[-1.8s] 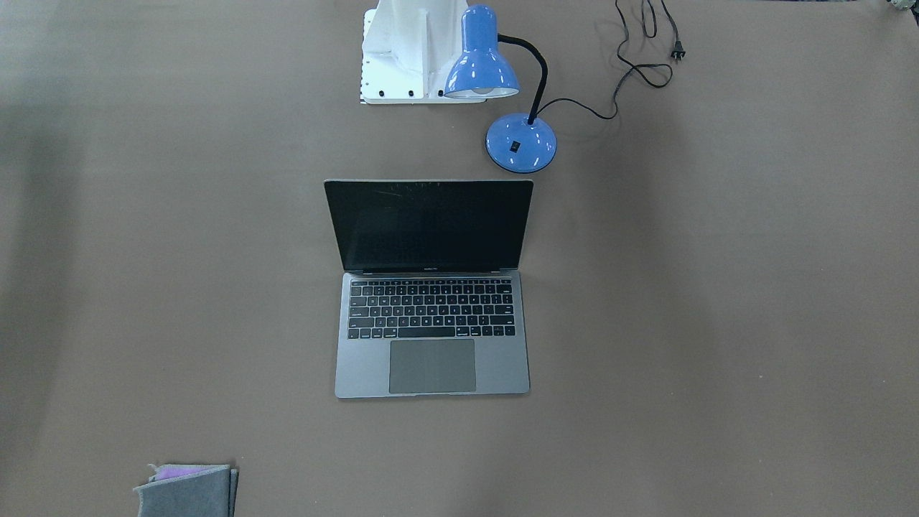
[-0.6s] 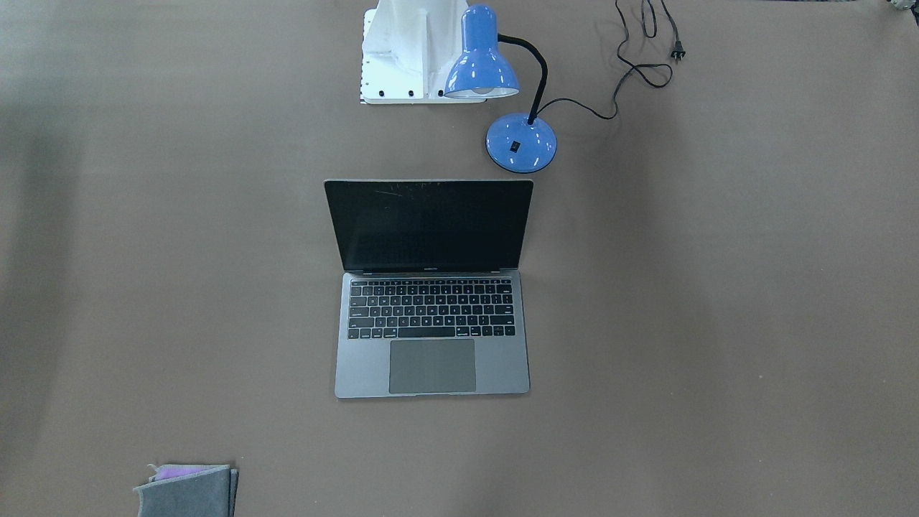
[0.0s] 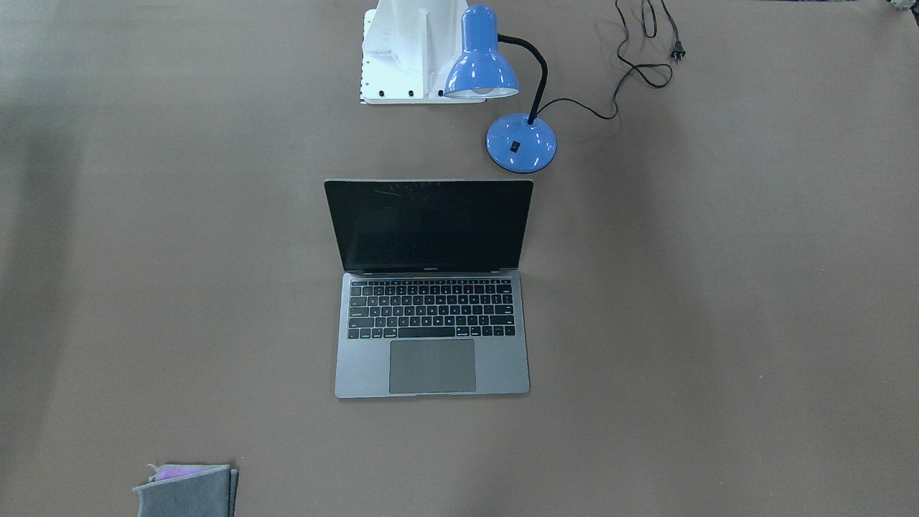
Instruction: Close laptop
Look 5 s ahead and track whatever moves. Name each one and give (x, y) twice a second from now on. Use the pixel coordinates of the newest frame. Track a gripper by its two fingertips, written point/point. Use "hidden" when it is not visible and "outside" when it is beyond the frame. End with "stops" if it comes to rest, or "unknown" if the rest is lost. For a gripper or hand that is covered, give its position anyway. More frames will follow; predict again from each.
robot's left gripper: outside outside outside (850, 102)/(805, 91) (681, 112)/(645, 104) (571, 113)/(571, 113) (528, 137)/(528, 137) (517, 150)/(517, 150) (509, 161)/(509, 161) (508, 169)/(508, 169) (510, 182)/(510, 182)
robot's right gripper: outside outside outside (66, 149)/(14, 162) (226, 125)/(192, 134) (272, 115)/(272, 115) (312, 119)/(312, 119) (325, 139)/(325, 139) (339, 157)/(339, 157) (340, 169)/(340, 169) (341, 190)/(341, 190)

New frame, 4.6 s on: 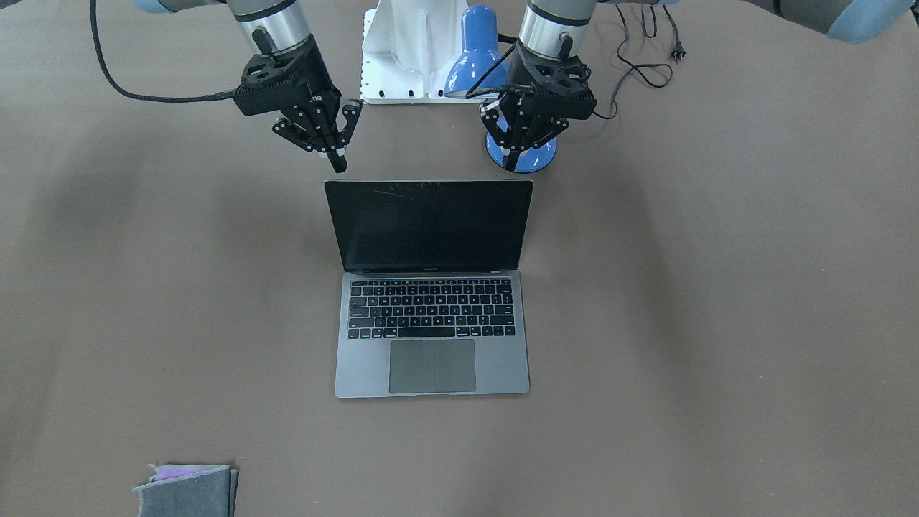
grey laptop: (431, 286) (431, 304) (432, 322) (432, 332) stops
robot's left gripper: (508, 171)/(508, 171) (512, 189)/(512, 189) (521, 242)/(521, 242) (521, 311)/(521, 311) (516, 361)/(516, 361) (525, 376)/(525, 376) (538, 381)/(538, 381) (667, 304)/(667, 304) (889, 208)/(889, 208) outside outside
robot's right gripper: (341, 174)/(341, 174) (339, 194)/(339, 194) (341, 242)/(341, 242) (349, 316)/(349, 316) (353, 364)/(353, 364) (354, 375)/(354, 375) (336, 378)/(336, 378) (108, 342)/(108, 342) outside outside outside

